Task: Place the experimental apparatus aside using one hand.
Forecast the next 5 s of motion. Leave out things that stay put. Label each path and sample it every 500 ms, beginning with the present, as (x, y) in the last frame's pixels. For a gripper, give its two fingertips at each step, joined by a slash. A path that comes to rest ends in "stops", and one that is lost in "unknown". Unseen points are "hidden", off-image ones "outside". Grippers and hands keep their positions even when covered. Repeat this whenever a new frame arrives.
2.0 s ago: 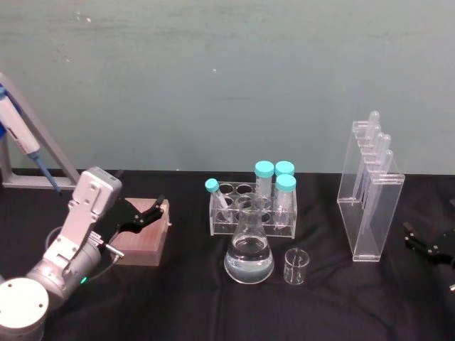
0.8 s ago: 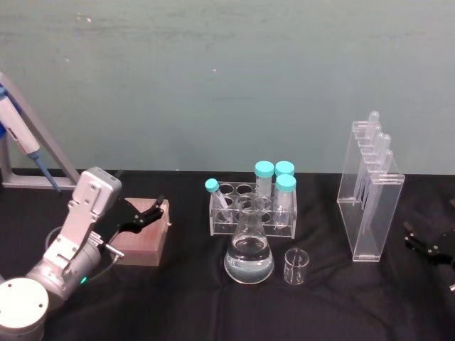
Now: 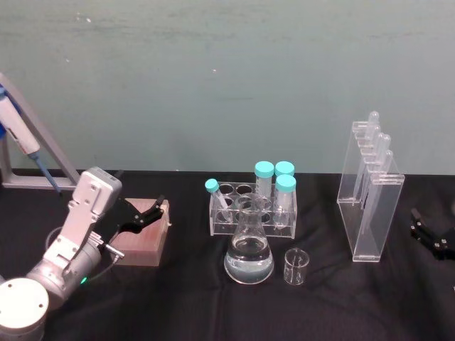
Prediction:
robot's right gripper: (418, 216)/outside (393, 210)/(446, 192) (380, 193)/(434, 182) (370, 181)/(423, 173) (365, 171)/(416, 164) (360, 166)/(410, 159) (357, 167)/(406, 160) (355, 168)/(403, 161) stops

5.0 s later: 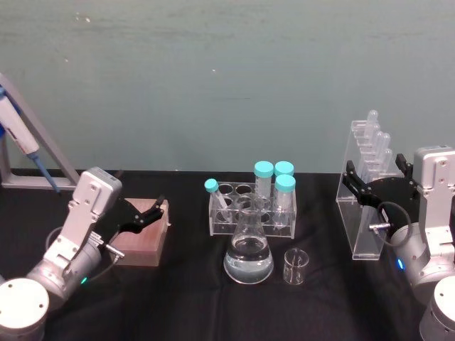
clear acrylic dropper rack: (369, 187) (369, 187) (369, 187) (366, 187) (365, 188) (367, 190) (374, 189) (383, 186) (392, 183) (409, 182) (426, 181)
robot's right gripper: (353, 168)/(400, 161) (353, 167)/(400, 160) (353, 167)/(400, 160) (361, 165)/(391, 161) (362, 165)/(391, 161) (363, 164)/(393, 160) (367, 162)/(397, 159) (375, 160)/(405, 156) (388, 156)/(419, 152) (408, 154)/(439, 151) (426, 154)/outside

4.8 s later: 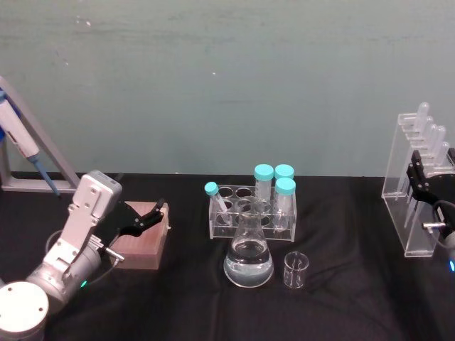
clear acrylic dropper rack: (419, 181) (436, 181) (446, 178) (451, 178) (454, 180) (454, 182) (454, 184) stops
robot's right gripper: (419, 154)/(451, 152) (437, 155)/outside (449, 155)/outside outside outside outside outside outside stops

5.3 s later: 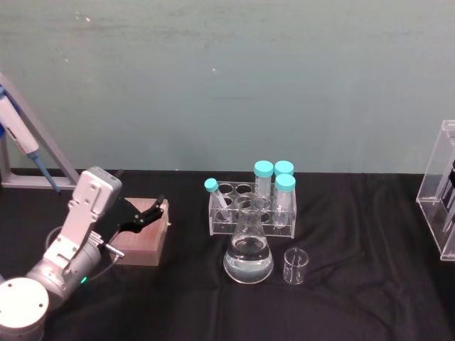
robot's right gripper: outside (454, 165)/outside (454, 165)/outside (453, 165)/outside outside outside outside (405, 157)/outside (361, 187)/(399, 161) (335, 215)/(364, 186) (321, 238)/(346, 206)

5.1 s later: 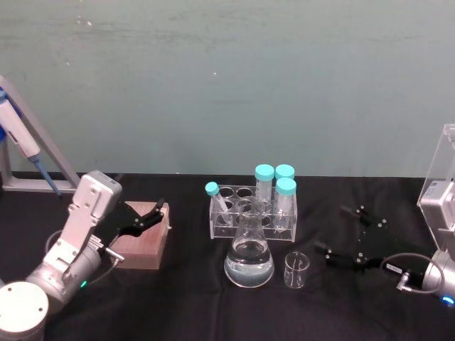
small glass beaker: (296, 270) (296, 270) (297, 269) (297, 269) (296, 269) (295, 266) (295, 265) (295, 265) (295, 265) (303, 256) (313, 245)
robot's right gripper: (319, 241)/(344, 208) (308, 252)/(330, 217) (298, 261)/(318, 225) (290, 270)/(308, 233) (286, 274)/(304, 238) (285, 277)/(301, 241) (285, 277)/(302, 241) (285, 276)/(301, 242) (288, 268)/(297, 248) (288, 268)/(298, 248) (300, 252)/(311, 234)

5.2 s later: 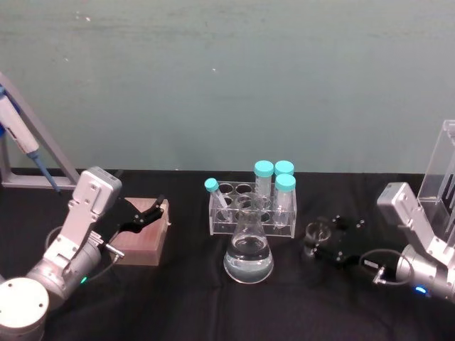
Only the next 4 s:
small glass beaker: (316, 241) (341, 214) (358, 198) (372, 194) (384, 194) (391, 195) (394, 198) stops
robot's right gripper: (309, 242)/(321, 224) (336, 207)/(352, 193) (352, 195)/(370, 184) (365, 191)/(385, 182) (379, 190)/(399, 183) (386, 191)/(407, 184) (389, 195)/(410, 188) (387, 197)/(408, 190) (386, 198)/(407, 191)

